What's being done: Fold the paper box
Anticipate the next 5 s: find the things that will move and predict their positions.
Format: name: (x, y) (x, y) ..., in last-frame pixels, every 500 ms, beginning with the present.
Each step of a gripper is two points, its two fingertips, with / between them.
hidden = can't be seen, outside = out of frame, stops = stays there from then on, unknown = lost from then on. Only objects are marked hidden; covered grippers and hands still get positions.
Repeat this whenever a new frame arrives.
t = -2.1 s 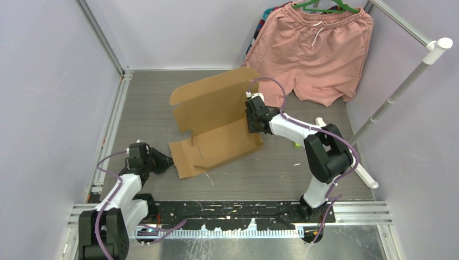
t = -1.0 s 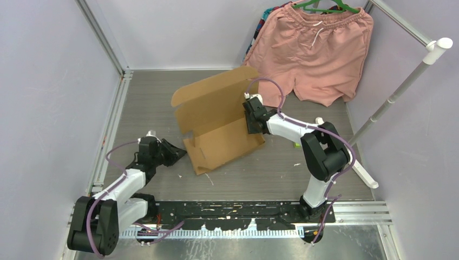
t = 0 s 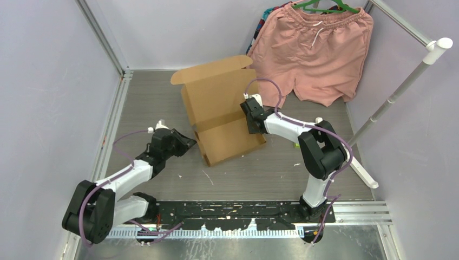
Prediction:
robot's left gripper: (193, 143)/(195, 141) (198, 147)/(200, 145) (195, 145)/(202, 140) (193, 147)/(201, 141) (187, 147)/(197, 138) (184, 150)/(193, 142) (176, 152)/(184, 143) (182, 151)/(189, 142) (185, 147)/(191, 138) (189, 145)/(196, 137) (192, 139)/(200, 131)

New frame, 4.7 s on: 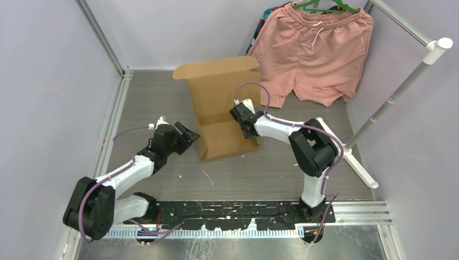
brown cardboard box: (223, 105) (229, 101) (233, 99) (236, 102) (242, 108) stops
robot's left gripper: (191, 143)/(198, 135) (195, 136)/(204, 129) (196, 131)/(207, 124) (187, 135)/(200, 128) (186, 142)/(199, 136) (186, 142)/(198, 136) (186, 141)/(198, 135) (185, 141)/(197, 134) (181, 143)/(195, 135) (181, 145)/(195, 138) (180, 148)/(197, 139)
robot's right gripper: (251, 134)/(256, 132) (253, 135)/(258, 133) (254, 135)/(260, 133) (244, 129)/(255, 125) (228, 114)/(238, 110) (209, 121)/(215, 118) (209, 125)/(215, 122) (216, 106)/(227, 102) (267, 111)/(279, 110) (274, 119)/(284, 119) (273, 123)/(279, 122)

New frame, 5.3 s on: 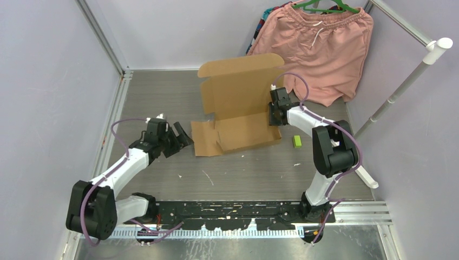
robot's left gripper: (179, 149)/(192, 141) (173, 147)/(179, 141) (181, 137)/(191, 127) (188, 135)/(199, 125) (196, 131)/(207, 122) (194, 129)/(207, 121) (191, 129)/(206, 122) (191, 128)/(206, 122) (182, 130)/(196, 123) stops
robot's right gripper: (273, 123)/(277, 123) (272, 125)/(274, 125) (267, 128)/(269, 128) (267, 128)/(270, 128) (265, 128)/(267, 128) (263, 129)/(265, 128) (257, 128)/(268, 126) (230, 104)/(244, 101) (201, 104)/(216, 98) (210, 103)/(219, 100) (214, 101)/(222, 99)

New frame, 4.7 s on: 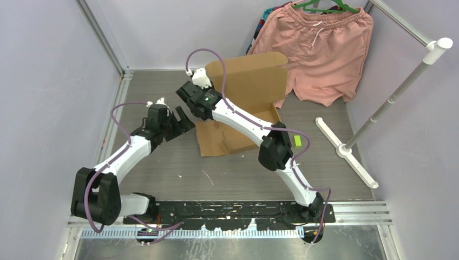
brown cardboard box: (243, 105) (243, 105) (243, 105) (243, 106) (244, 106) (245, 107) (246, 108) (246, 109) (246, 112) (244, 116) (236, 123)
robot's left gripper: (179, 133)/(193, 125) (186, 123)/(199, 116) (203, 112)/(213, 109) (212, 98)/(218, 98) (216, 100)/(219, 101) (214, 102)/(215, 102) (214, 104)/(215, 104) (213, 104)/(213, 105) (213, 105)/(214, 105) (213, 104)/(213, 105) (211, 101)/(211, 102)
robot's right gripper: (214, 99)/(218, 97) (227, 100)/(238, 98) (260, 95)/(267, 96) (251, 117)/(257, 118) (252, 130)/(258, 130) (255, 130)/(260, 131) (257, 132)/(262, 132) (257, 132)/(263, 132) (258, 128)/(264, 128) (258, 125)/(264, 125) (256, 122)/(262, 123)

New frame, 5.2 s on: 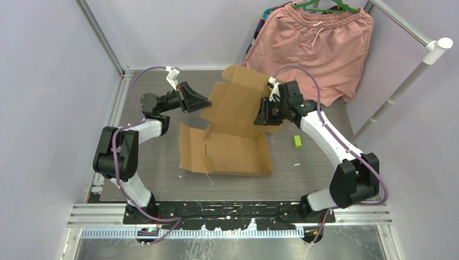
brown cardboard box: (233, 126) (230, 127) (232, 123) (235, 118) (240, 118) (243, 118) (243, 118) (243, 118) (243, 118) (243, 116) (242, 110)
robot's left gripper: (211, 101)/(211, 102) (212, 100)/(211, 101) (214, 99)/(214, 100) (216, 100)/(215, 101) (217, 101)/(216, 103) (202, 113)/(205, 113) (179, 122)/(184, 120) (189, 152)/(194, 150) (199, 162)/(200, 161) (210, 161)/(211, 161) (215, 151)/(216, 151)
robot's right gripper: (255, 123)/(261, 123) (253, 118)/(259, 119) (246, 110)/(252, 110) (237, 106)/(242, 106) (235, 108)/(240, 108) (240, 128)/(246, 127) (256, 126)/(262, 125) (258, 135)/(266, 135) (257, 136)/(264, 136) stops

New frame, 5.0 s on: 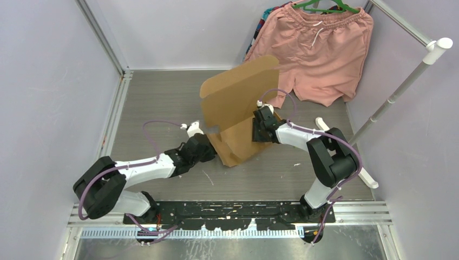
robot's left gripper: (215, 151)/(216, 150) (219, 146)/(220, 145) (220, 143)/(224, 143) (222, 142)/(226, 141) (223, 141)/(230, 140) (226, 141)/(233, 140) (227, 141)/(235, 140) (228, 142)/(235, 141) (229, 142)/(235, 142) (228, 144)/(233, 144) (228, 144)/(232, 144)

